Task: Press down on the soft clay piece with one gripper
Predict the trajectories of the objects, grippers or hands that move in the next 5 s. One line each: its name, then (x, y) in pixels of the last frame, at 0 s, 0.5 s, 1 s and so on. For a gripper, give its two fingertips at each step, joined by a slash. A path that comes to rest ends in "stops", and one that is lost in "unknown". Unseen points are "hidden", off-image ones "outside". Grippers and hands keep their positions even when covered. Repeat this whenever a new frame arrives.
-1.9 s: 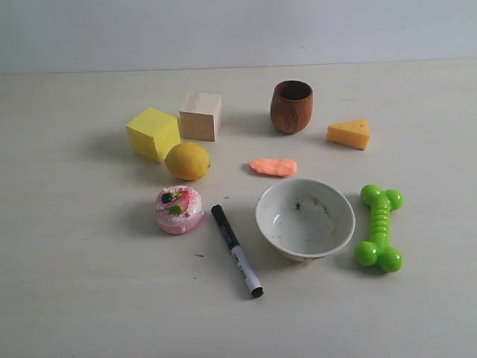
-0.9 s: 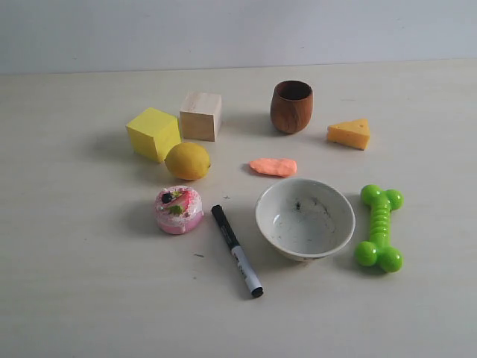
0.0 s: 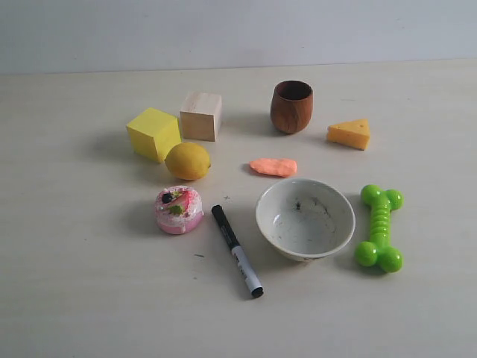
robot's right gripper: outside outside outside (357, 96)/(357, 96) (345, 86)/(345, 86) (307, 98)/(307, 98) (249, 81)/(250, 81) (255, 120)/(255, 120) (282, 153)/(283, 153) (279, 142)/(280, 142) (284, 142)/(284, 142)

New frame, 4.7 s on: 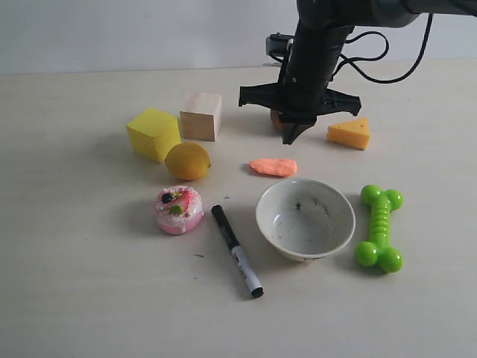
robot's right gripper: (285, 141)/(285, 141) (283, 153)/(283, 153) (275, 158)/(275, 158) (276, 157)/(276, 157) (278, 158)/(278, 159) (275, 170)/(276, 170) (274, 173)/(275, 173) (274, 178)/(275, 178) (273, 177)/(274, 177) (273, 176)/(273, 176) (274, 167)/(275, 167)

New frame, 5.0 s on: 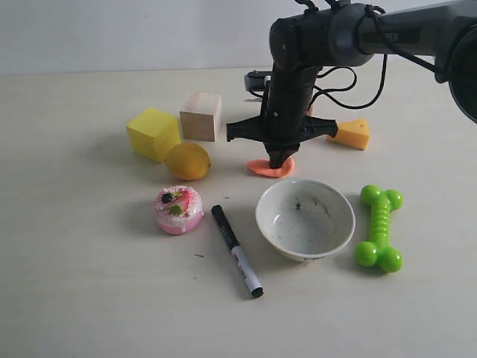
salmon-pink clay piece: (271, 167) (269, 156) (274, 159) stops
robot's right gripper: (274, 167)/(275, 167) (266, 151)/(274, 151) (271, 156)/(280, 155) (275, 155)/(276, 155) (273, 135)/(273, 135) (283, 87)/(283, 87) (327, 7)/(327, 7) outside outside outside outside

